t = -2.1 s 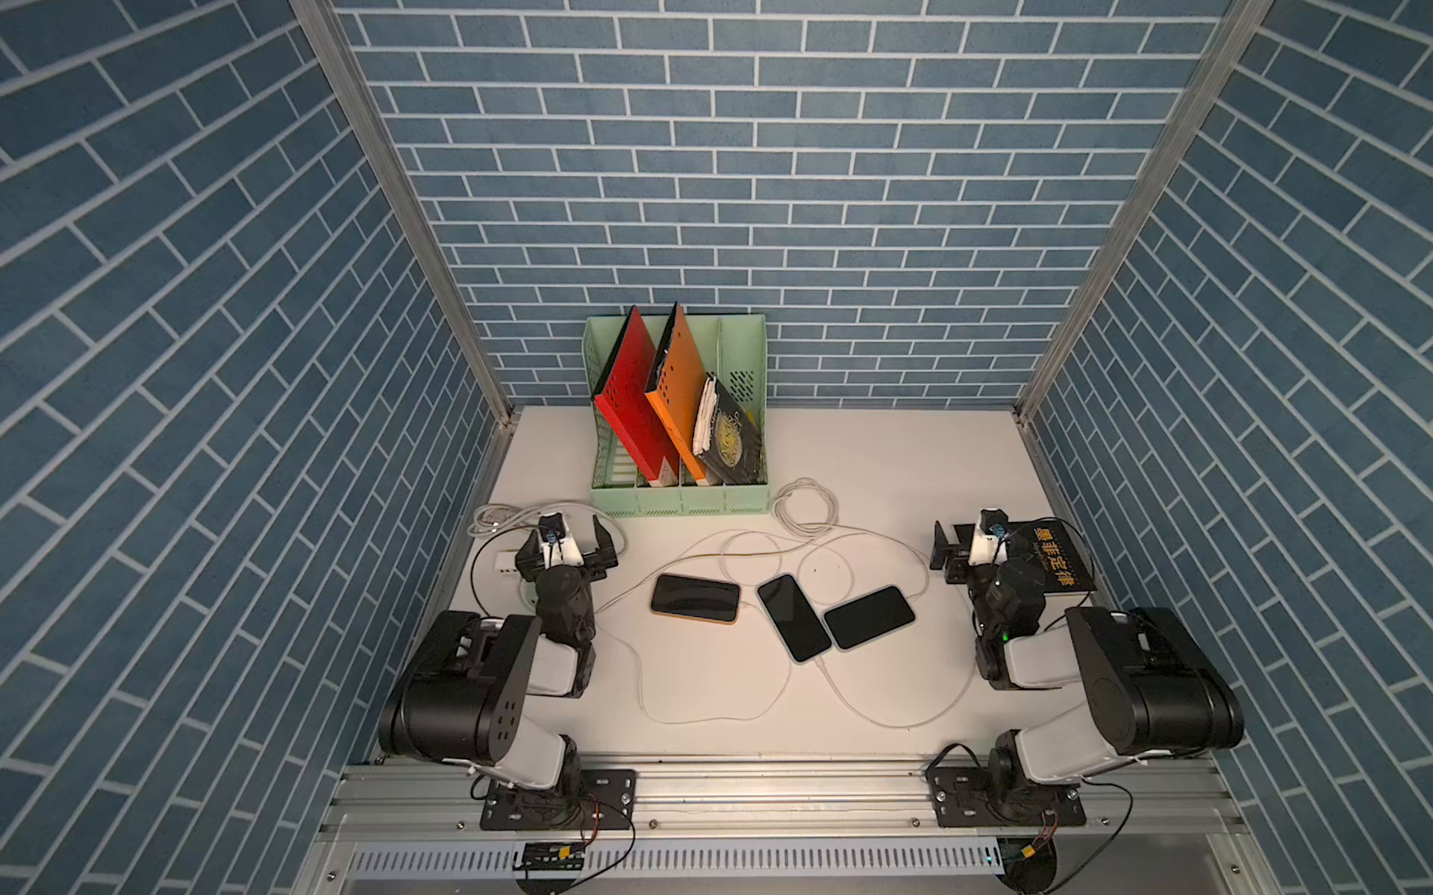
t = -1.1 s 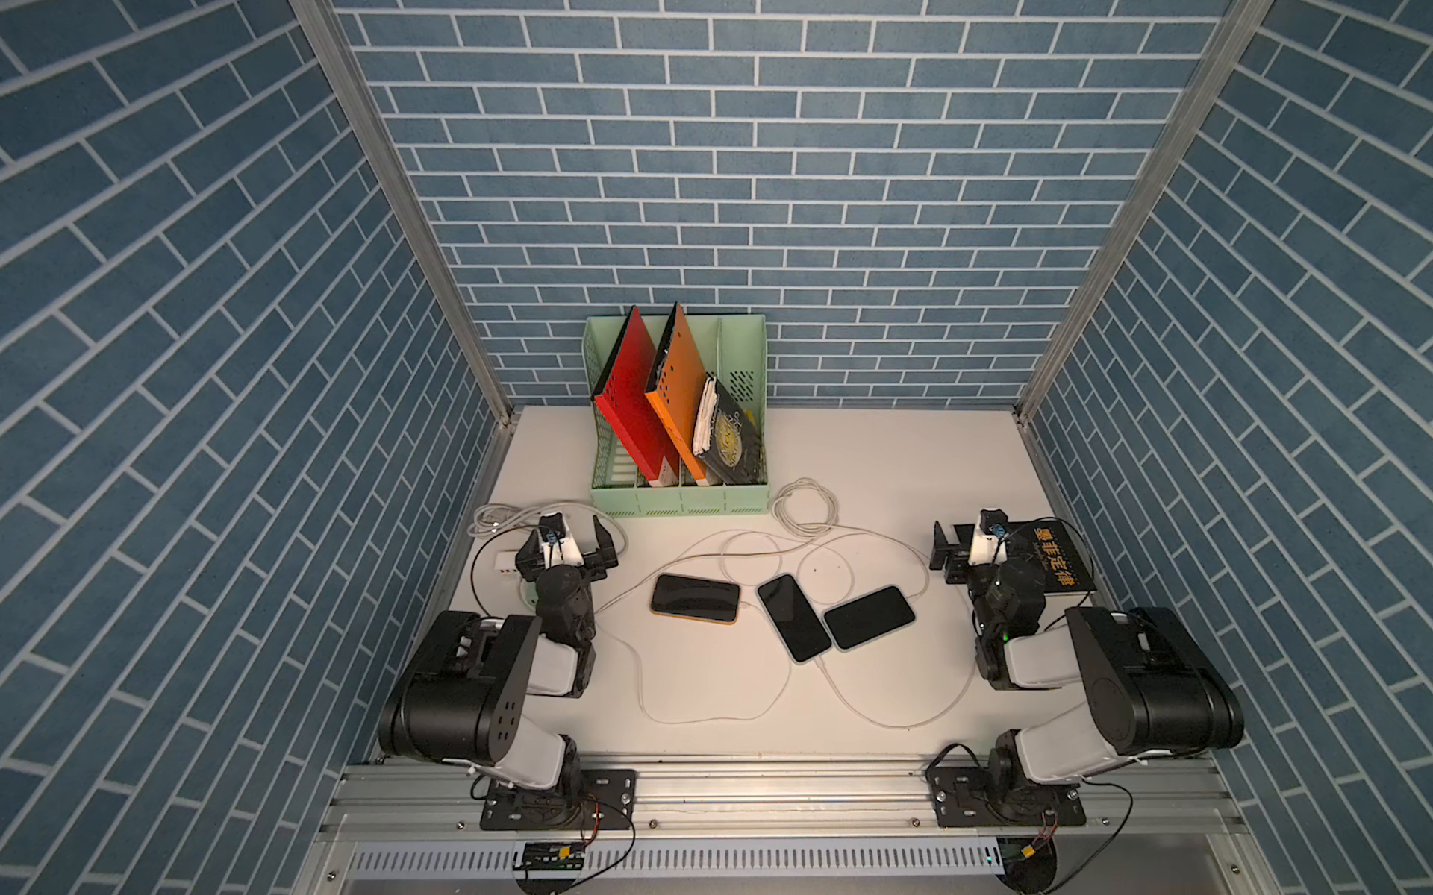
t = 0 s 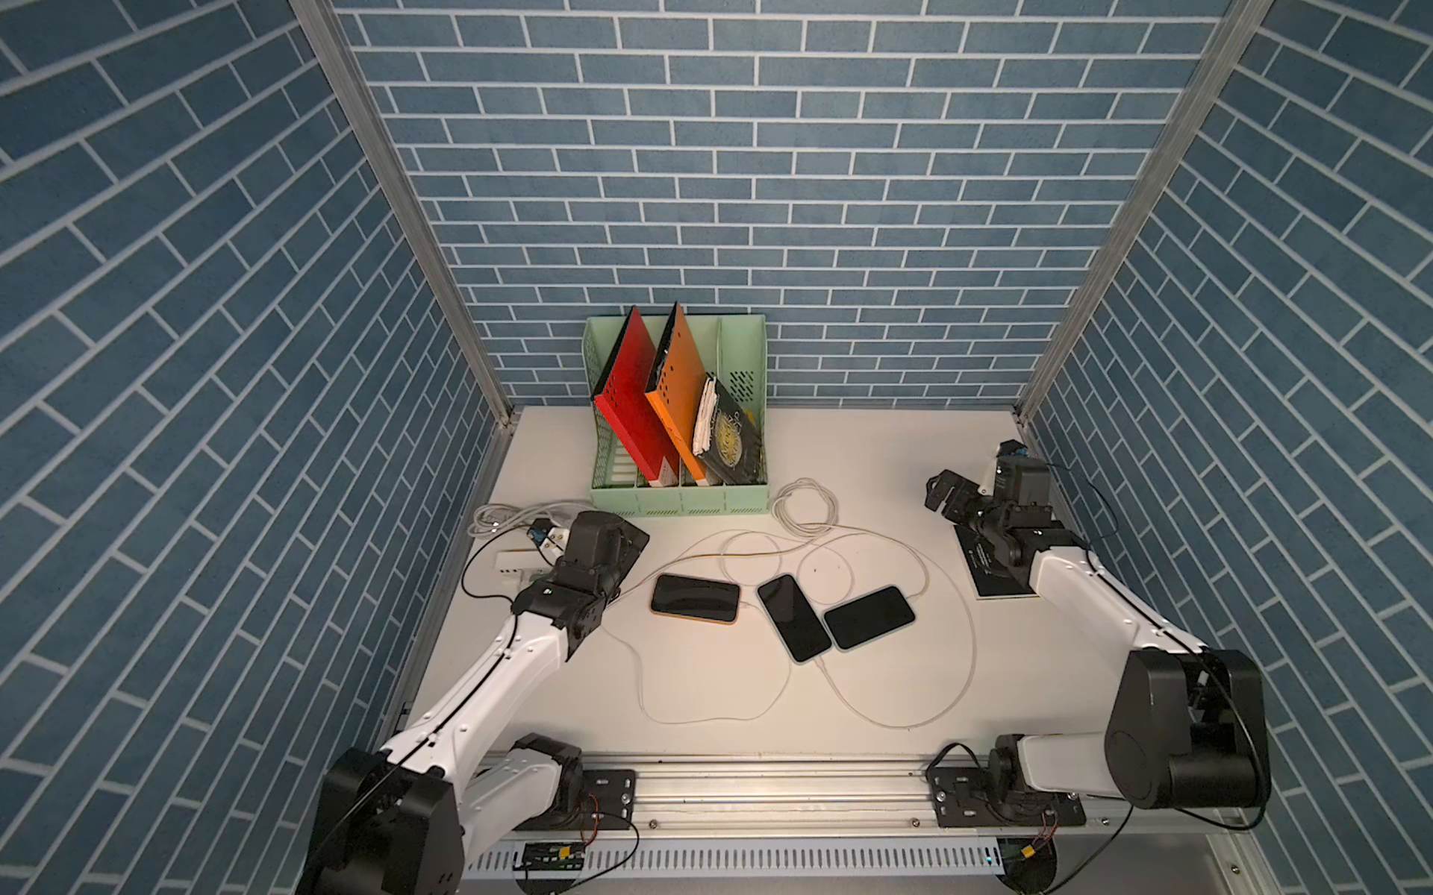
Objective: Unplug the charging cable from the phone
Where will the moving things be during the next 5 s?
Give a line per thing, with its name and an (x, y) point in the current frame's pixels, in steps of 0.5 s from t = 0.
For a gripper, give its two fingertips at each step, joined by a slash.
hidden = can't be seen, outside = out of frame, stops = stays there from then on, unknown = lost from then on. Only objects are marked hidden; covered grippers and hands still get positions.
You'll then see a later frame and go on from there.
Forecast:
left gripper: (596, 519)/(645, 537) (658, 582)/(692, 553) (666, 615)/(701, 570) (657, 644)/(689, 596) (663, 628)/(694, 580) (681, 610)/(712, 569) (718, 606)/(750, 580) (739, 574)/(775, 551) (736, 589)/(774, 567) (720, 601)/(761, 581) (710, 595)/(757, 571)
right gripper: (927, 497)/(949, 472) (909, 524)/(927, 497) (907, 539)/(925, 510) (898, 542)/(916, 513) (892, 538)/(910, 509) (896, 540)/(911, 511) (896, 543)/(912, 514) (898, 551)/(914, 519) stops

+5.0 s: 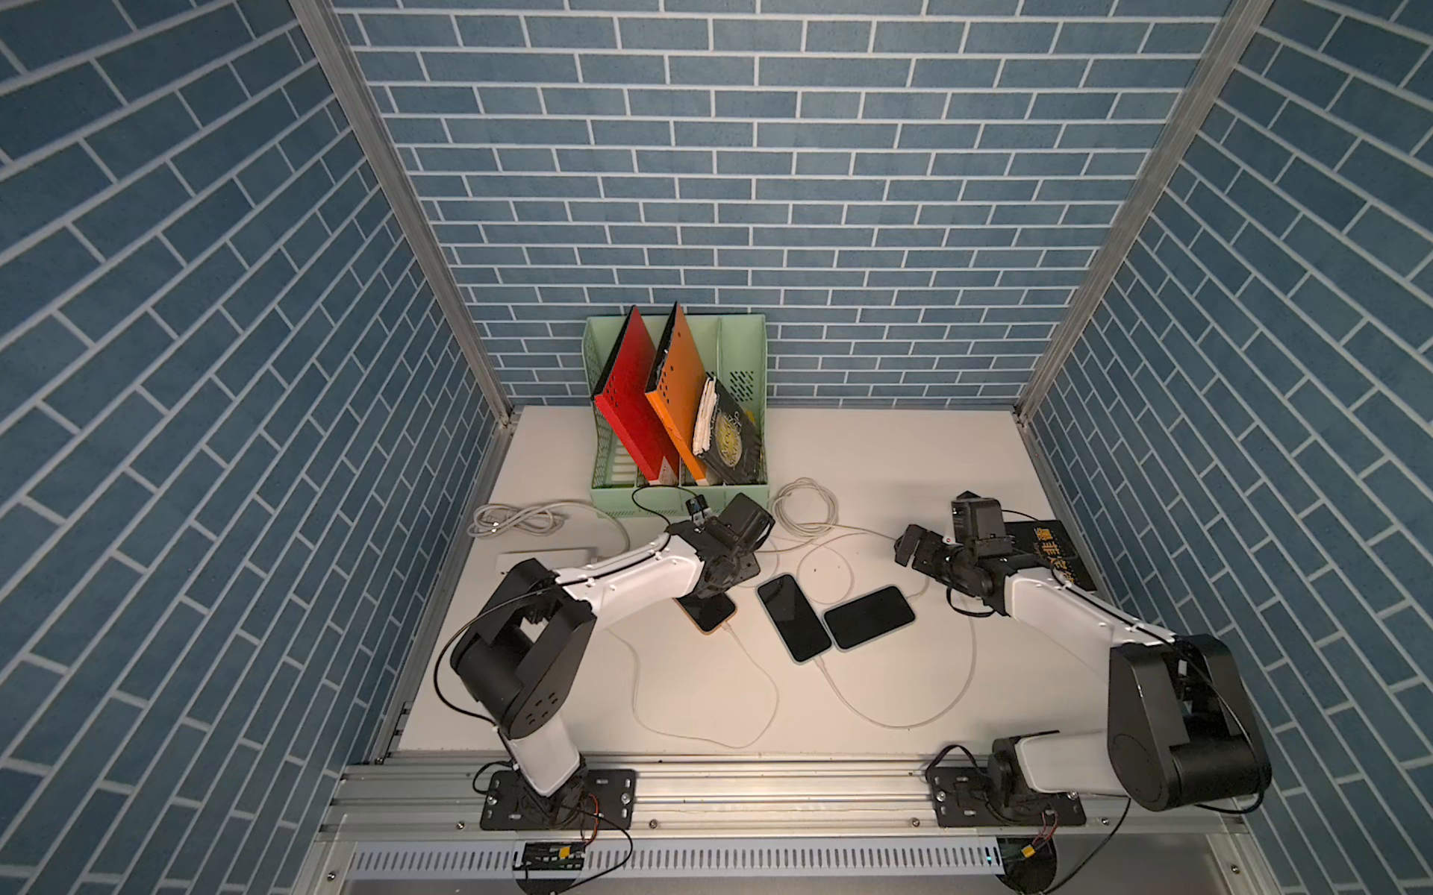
phone with pink case: (699, 597) (699, 597) (699, 597) (699, 597) (699, 597) (699, 597) (699, 597) (699, 597) (699, 594) (714, 568) (729, 567)
left gripper: (710, 595)/(757, 571) (676, 609)/(739, 566) (672, 621)/(741, 575) (672, 624)/(741, 580) (672, 624)/(741, 580) (671, 621)/(739, 576) (670, 616)/(734, 574) (672, 613)/(730, 575) (670, 612)/(729, 575) (683, 584)/(748, 555) (697, 579)/(764, 557)

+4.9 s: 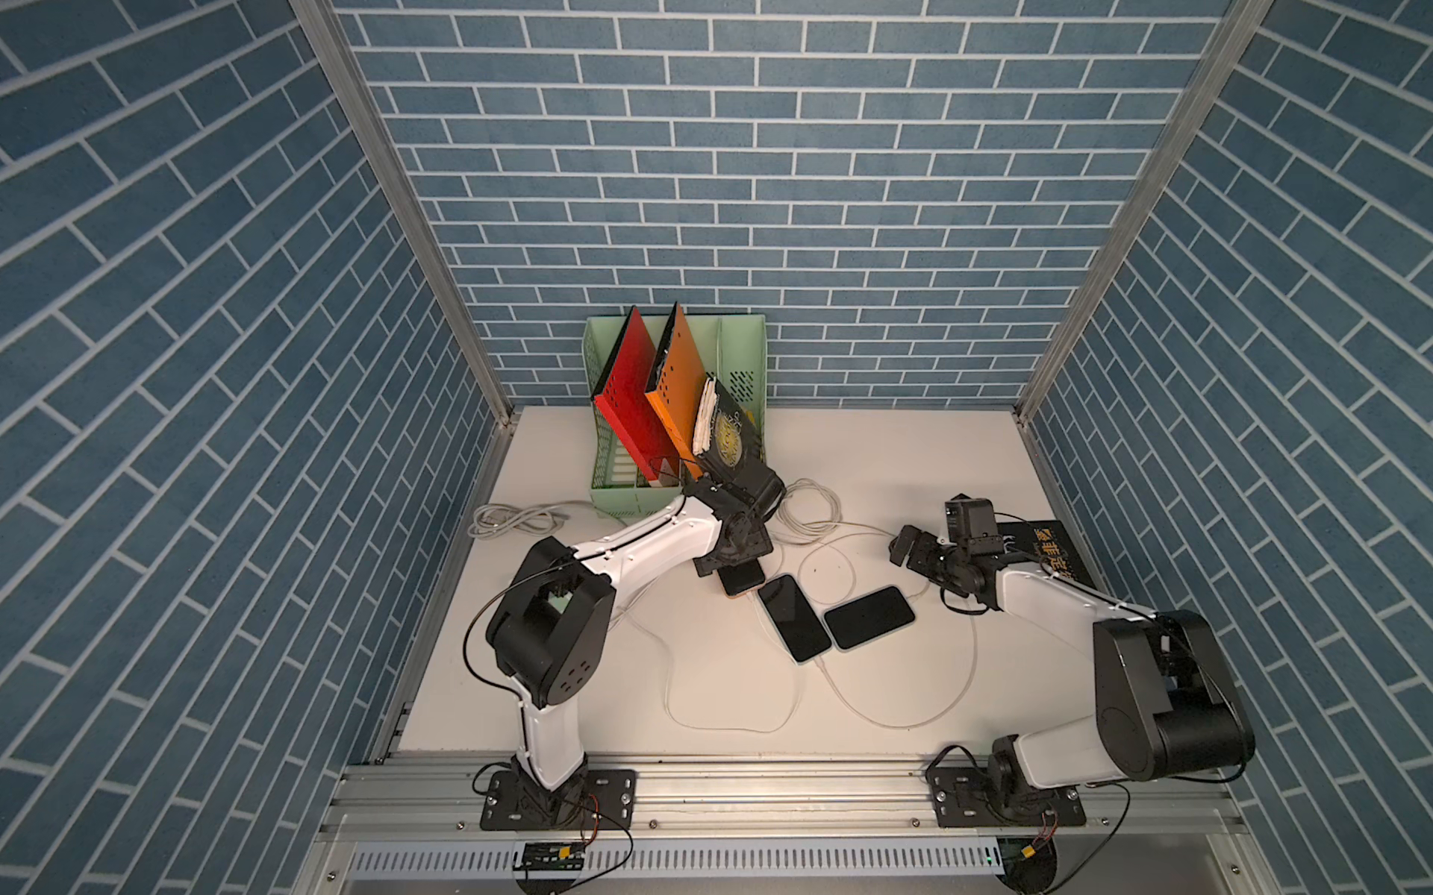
phone with pink case: (732, 557) (721, 595) (746, 575) (767, 510) (773, 488) (775, 484) (773, 490) (768, 487) (765, 486) (761, 484) (754, 479)
white charging cable: (703, 678) (692, 705) (699, 696) (709, 654) (712, 638) stops
left gripper: (701, 571)/(768, 546) (687, 602)/(755, 588) (710, 584)/(779, 573) (736, 519)/(799, 515) (743, 497)/(804, 495) (745, 493)/(806, 490) (744, 499)/(804, 494) (739, 496)/(799, 490) (735, 494)/(796, 488) (732, 493)/(793, 486) (725, 488)/(785, 479)
right gripper: (889, 557)/(905, 526) (889, 557)/(905, 526) (884, 557)/(900, 528) (865, 555)/(858, 526) (833, 571)/(814, 540) (797, 571)/(781, 548) (780, 554)/(775, 542) stops

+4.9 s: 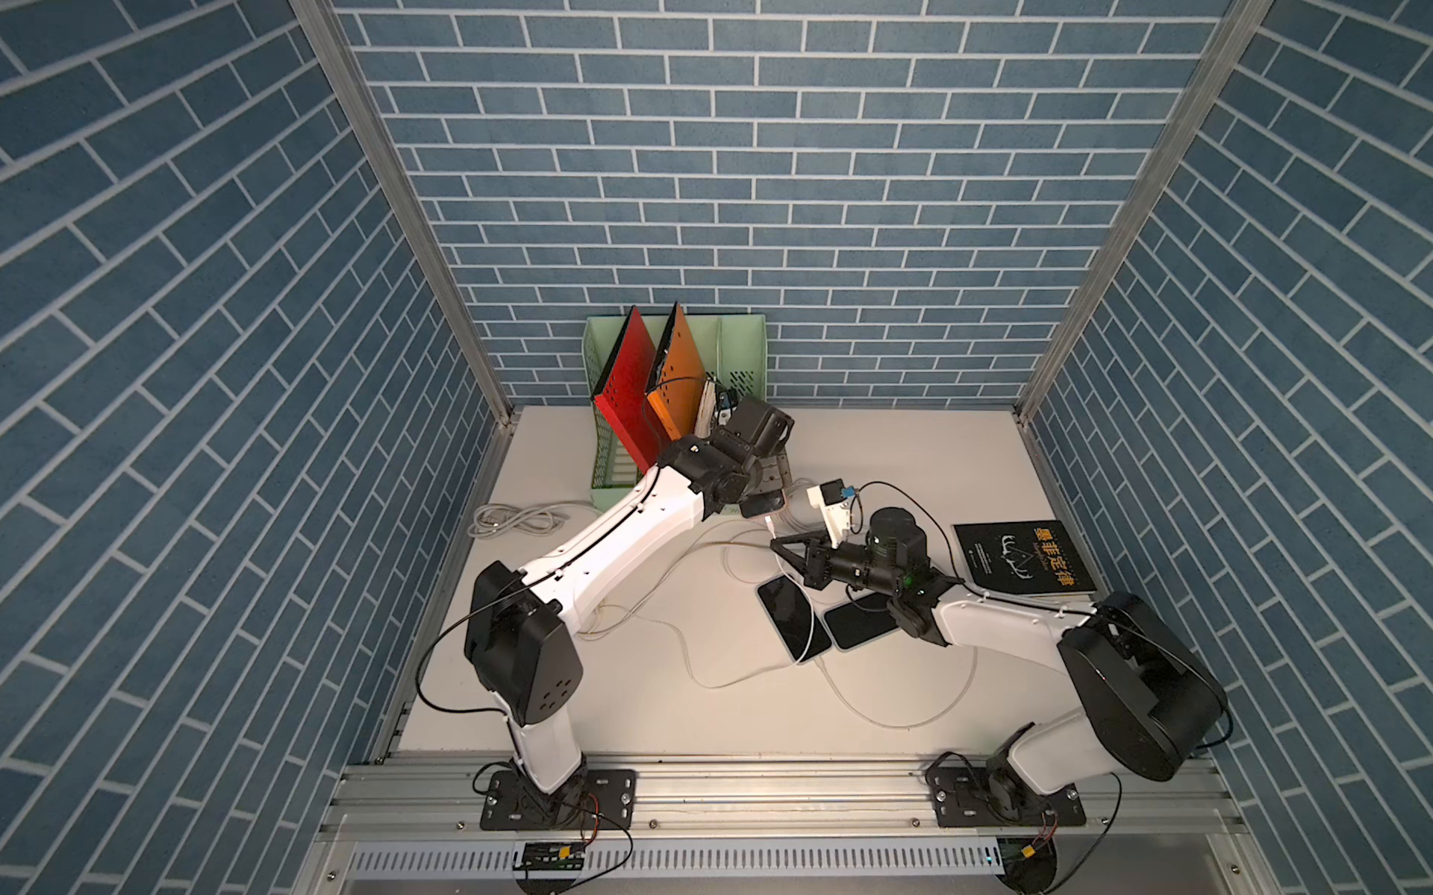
phone with pink case: (757, 481) (743, 472) (701, 503) (701, 540) (701, 576) (702, 624) (705, 648) stops
white charging cable: (714, 635) (714, 635) (728, 537) stops
left gripper: (728, 490)/(788, 481) (714, 481)/(775, 472) (672, 515)/(728, 506) (671, 550)/(728, 543) (670, 585)/(728, 580) (669, 630)/(732, 629) (671, 653)/(736, 653) (668, 652)/(745, 651) (674, 627)/(753, 620) (677, 602)/(754, 589) (674, 595)/(748, 575)
right gripper: (773, 548)/(773, 541) (770, 548)/(770, 541) (808, 405)/(813, 398) (836, 427)/(838, 413) (865, 449)/(864, 427) (884, 477)/(880, 450) (872, 513)/(863, 485) (860, 532)/(849, 503) (841, 557)/(826, 528) (811, 596)/(796, 562) (781, 630)/(783, 592)

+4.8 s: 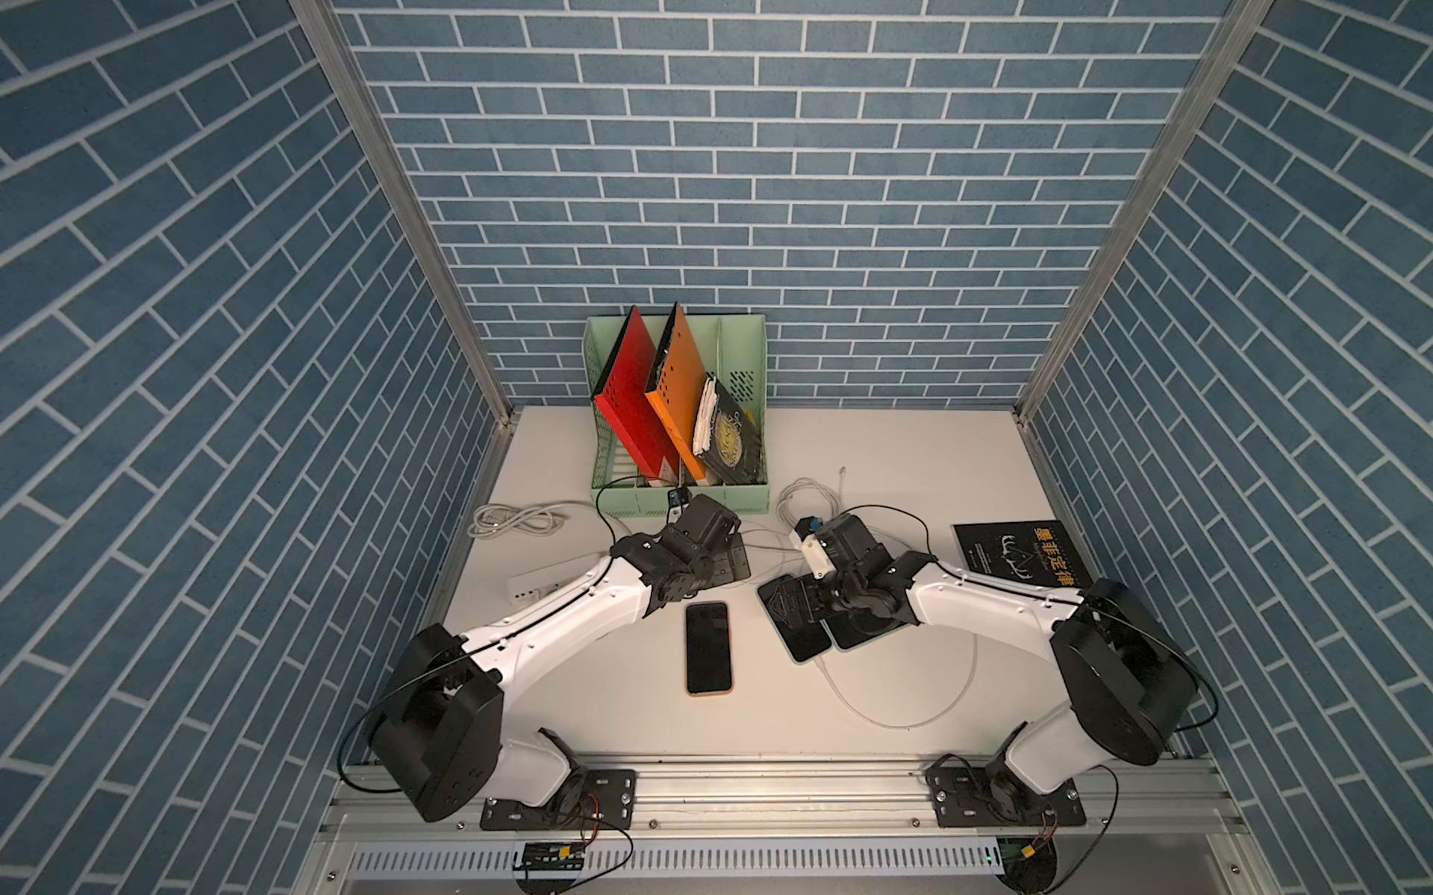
phone with pale green case: (793, 618) (788, 620) (786, 623) (786, 624) (785, 624) (783, 624) (781, 624) (791, 593) (826, 514) (854, 469) (858, 460)
long white charging cable: (858, 609) (858, 609) (858, 609) (858, 609) (858, 609) (858, 609) (858, 609) (858, 601) (856, 585) (853, 574) (851, 571)
left gripper: (676, 593)/(750, 573) (671, 599)/(744, 578) (666, 602)/(740, 582) (663, 599)/(736, 578) (660, 595)/(732, 573) (660, 595)/(732, 573) (658, 595)/(730, 575) (668, 589)/(730, 567) (723, 563)/(753, 541) (795, 556)/(815, 527) (841, 556)/(859, 530)
right gripper: (786, 629)/(775, 588) (772, 632)/(798, 600) (763, 636)/(813, 607) (762, 643)/(814, 612) (764, 647)/(814, 618) (764, 647)/(812, 619) (764, 642)/(808, 618) (775, 610)/(820, 586) (807, 524)/(852, 513) (831, 473)/(877, 472) (835, 461)/(882, 465)

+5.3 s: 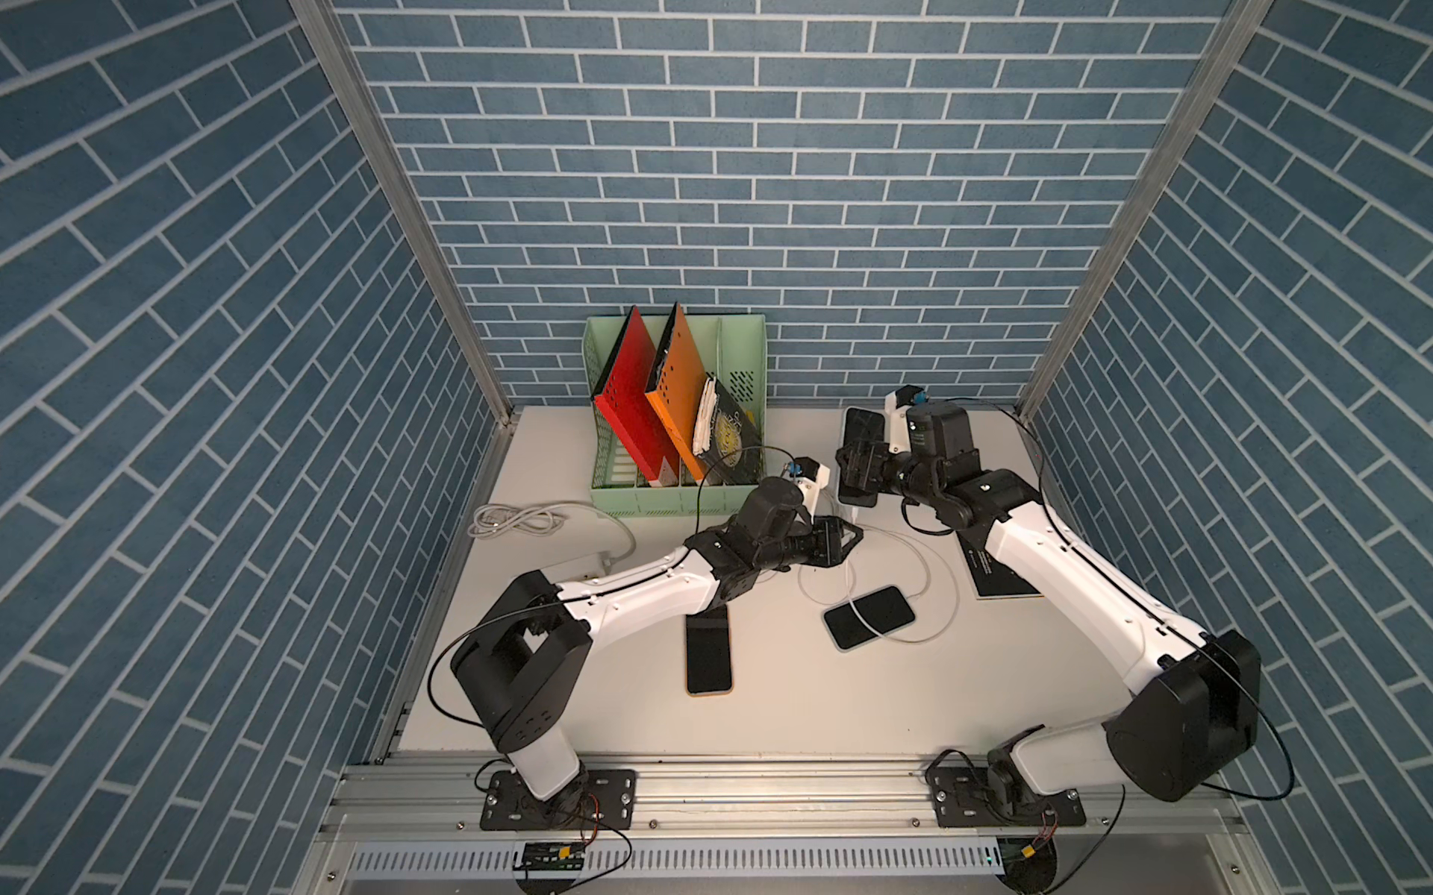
phone with pale green case: (860, 459) (864, 454) (867, 453) (869, 452) (871, 450) (876, 447) (902, 432) (967, 474) (958, 499) (946, 507) (927, 519)
long white charging cable: (851, 571) (849, 568) (849, 568) (849, 568) (849, 568) (849, 568) (849, 568) (840, 539) (822, 555) stops
left gripper: (849, 550)/(864, 530) (853, 535)/(860, 526) (853, 534)/(860, 526) (853, 533)/(860, 526) (853, 533)/(860, 526) (853, 532)/(859, 525) (851, 530)/(858, 524) (853, 445)/(862, 441) (786, 470)/(804, 470) (741, 509)/(765, 509) (725, 512)/(755, 512)
right gripper: (837, 459)/(884, 465) (840, 454)/(887, 463) (842, 452)/(889, 462) (845, 449)/(892, 460) (847, 447)/(894, 459) (853, 444)/(900, 456) (878, 427)/(925, 443) (943, 468)/(987, 488) (934, 492)/(978, 512) (922, 500)/(969, 518) (905, 512)/(949, 528)

